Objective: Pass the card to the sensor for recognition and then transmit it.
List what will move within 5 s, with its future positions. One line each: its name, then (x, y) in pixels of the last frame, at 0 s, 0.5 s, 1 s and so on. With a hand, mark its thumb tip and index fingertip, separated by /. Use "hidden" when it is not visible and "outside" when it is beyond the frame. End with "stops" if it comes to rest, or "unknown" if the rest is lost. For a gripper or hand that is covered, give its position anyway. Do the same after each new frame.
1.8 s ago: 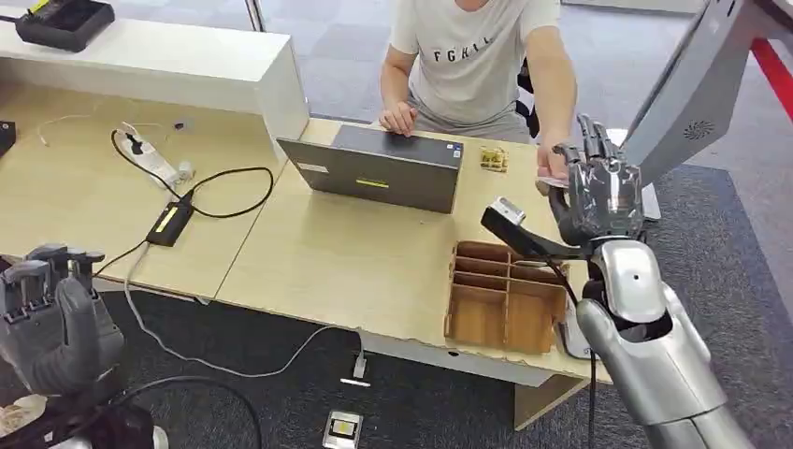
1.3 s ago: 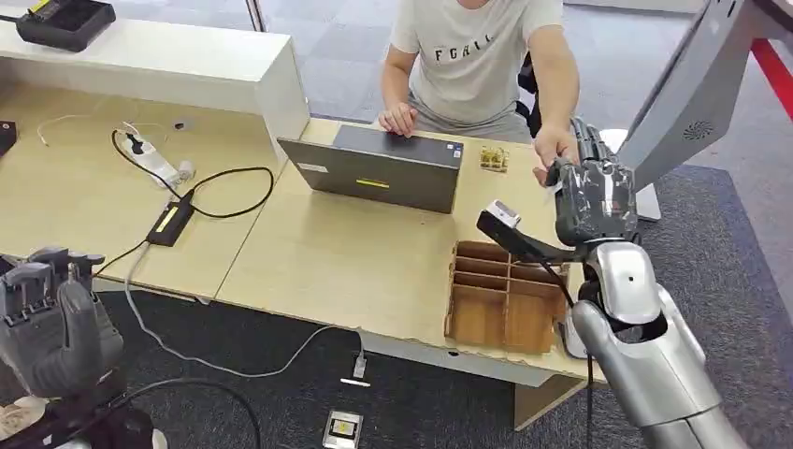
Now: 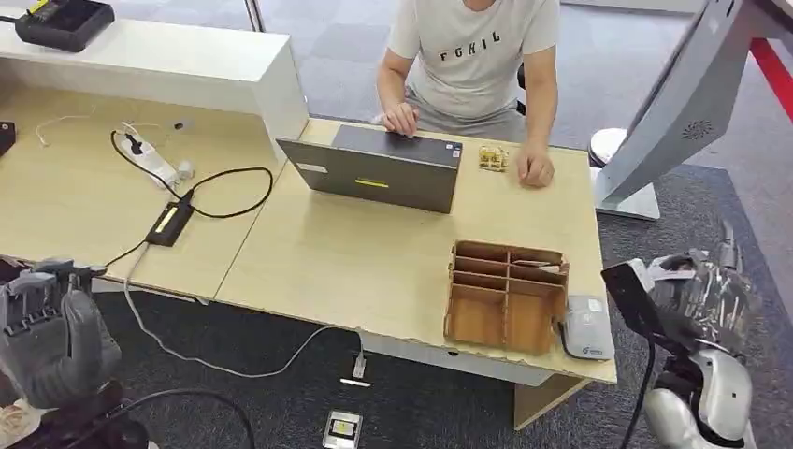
white ID card: (673, 269) (658, 300) (616, 306) (605, 322) (600, 331) (592, 324) (607, 278) (598, 227) (588, 175) (553, 171) (530, 180)
left robot hand: (73, 294)/(107, 269) (71, 295)/(102, 272) (93, 284)/(79, 233) (97, 294)/(88, 224) (84, 304)/(77, 224) (69, 311)/(62, 227) (82, 319)/(90, 228) (82, 311)/(80, 215) (83, 303)/(69, 202) (71, 298)/(48, 200) (48, 301)/(19, 206)
right robot hand: (657, 275)/(663, 263) (647, 309)/(647, 294) (607, 316)/(606, 301) (599, 331)/(599, 317) (593, 340)/(593, 325) (586, 331)/(585, 318) (606, 290)/(603, 273) (596, 238)/(591, 220) (586, 185)/(579, 167) (553, 180)/(544, 161) (529, 189)/(520, 170)
human hand on the right: (522, 172)/(527, 182) (523, 172)/(527, 182) (523, 174)/(527, 184) (523, 174)/(527, 184) (523, 174)/(527, 184) (522, 174)/(525, 184) (523, 172)/(527, 182) (523, 150)/(527, 161) (524, 127)/(527, 139) (512, 141)/(527, 158) (505, 151)/(517, 171)

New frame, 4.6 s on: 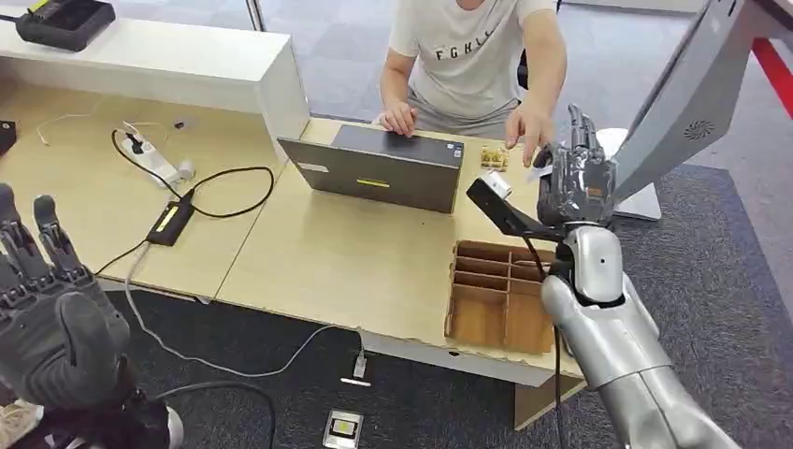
white ID card: (545, 172) (527, 182) (523, 160) (537, 128) (534, 175) stops
left robot hand: (68, 298)/(43, 200) (43, 301)/(12, 207) (41, 303)/(2, 218) (48, 304)/(2, 228) (63, 322)/(51, 222) (69, 321)/(56, 222) (64, 314)/(47, 221) (58, 310)/(37, 222) (57, 311)/(37, 221) (59, 312)/(43, 222) (63, 313)/(49, 222)
right robot hand: (545, 181)/(537, 162) (525, 191)/(515, 172) (504, 209)/(512, 164) (493, 241)/(520, 158) (513, 278)/(550, 203) (527, 288)/(560, 212) (523, 280)/(551, 207) (513, 282)/(540, 217) (520, 285)/(550, 227) (524, 278)/(542, 239) (526, 275)/(536, 247)
human hand on the right: (509, 145)/(527, 164) (504, 153)/(514, 172) (512, 139)/(518, 154) (534, 119)/(540, 128) (527, 177)/(539, 191) stops

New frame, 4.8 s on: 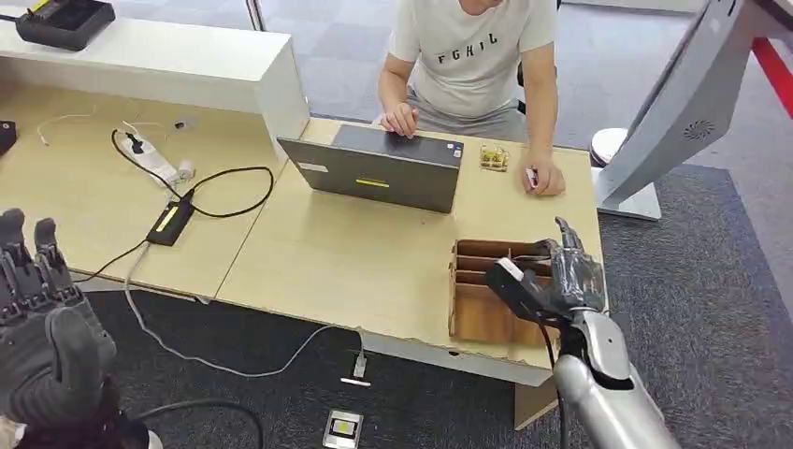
left robot hand: (61, 313)/(46, 222) (67, 313)/(53, 221) (64, 310)/(50, 220) (63, 308)/(43, 219) (57, 306)/(33, 220) (54, 306)/(29, 220) (52, 305)/(26, 221) (55, 308)/(36, 219) (69, 309)/(56, 218) (74, 308)/(67, 221) (73, 306)/(68, 222)
right robot hand: (527, 274)/(537, 246) (525, 275)/(535, 249) (522, 278)/(539, 223) (518, 261)/(525, 227) (518, 261)/(516, 239) (516, 263)/(521, 231) (514, 265)/(525, 224) (512, 263)/(536, 205) (530, 251)/(547, 204) (540, 255)/(546, 231) (535, 266)/(550, 223)

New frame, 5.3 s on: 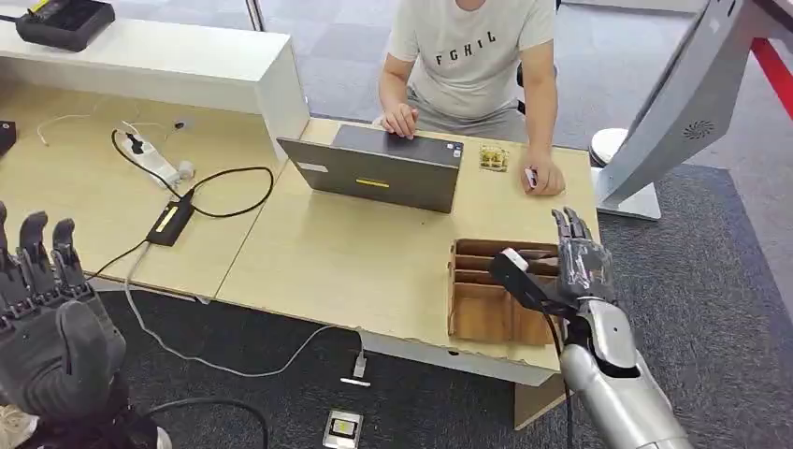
left robot hand: (72, 305)/(67, 222) (81, 300)/(81, 219) (89, 295)/(89, 217) (93, 294)/(92, 217) (95, 295)/(94, 219) (92, 294)/(87, 220) (85, 295)/(78, 220) (77, 298)/(71, 222) (76, 298)/(75, 223) (77, 298)/(82, 227) (80, 299)/(97, 236)
right robot hand: (530, 273)/(554, 211) (534, 272)/(554, 219) (527, 271)/(541, 224) (520, 268)/(527, 233) (520, 264)/(521, 246) (520, 264)/(522, 246) (519, 264)/(528, 232) (515, 264)/(539, 207) (517, 266)/(528, 229) (518, 267)/(519, 246) (519, 267)/(520, 246)

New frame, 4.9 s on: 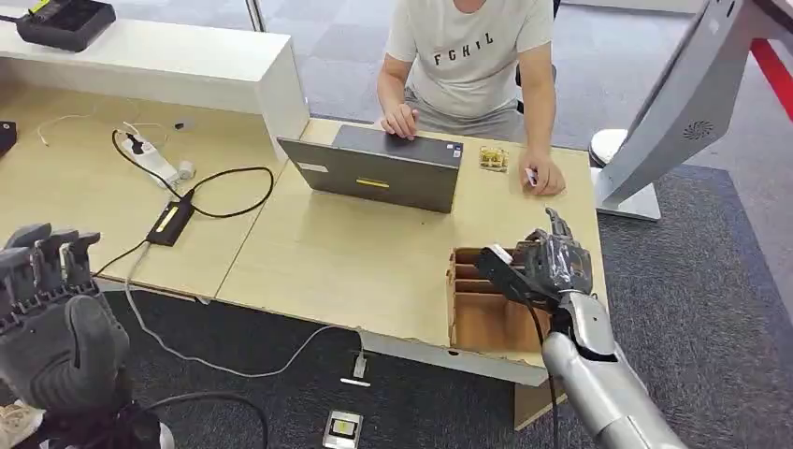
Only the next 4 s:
tan card: hidden (528, 263) (525, 227) (522, 192) (519, 156) (524, 154) (528, 152) (533, 150) (515, 146)
left robot hand: (81, 299)/(98, 236) (76, 298)/(95, 237) (70, 295)/(91, 234) (65, 292)/(86, 231) (59, 289)/(82, 228) (56, 290)/(78, 229) (53, 291)/(74, 231) (50, 291)/(71, 232) (55, 298)/(66, 243)
right robot hand: (519, 268)/(520, 246) (520, 265)/(519, 248) (525, 227)/(521, 213) (530, 189)/(523, 177) (535, 151)/(525, 141) (526, 159)/(533, 125) (517, 167)/(540, 109) (508, 175)/(548, 93) (502, 241)/(577, 162)
human hand on the right: (525, 181)/(537, 191) (525, 181)/(537, 191) (518, 162)/(530, 174) (511, 142)/(522, 158) (504, 123)/(515, 141) (512, 127)/(521, 144) (519, 132)/(526, 146) (527, 136)/(532, 149) (512, 139)/(517, 150)

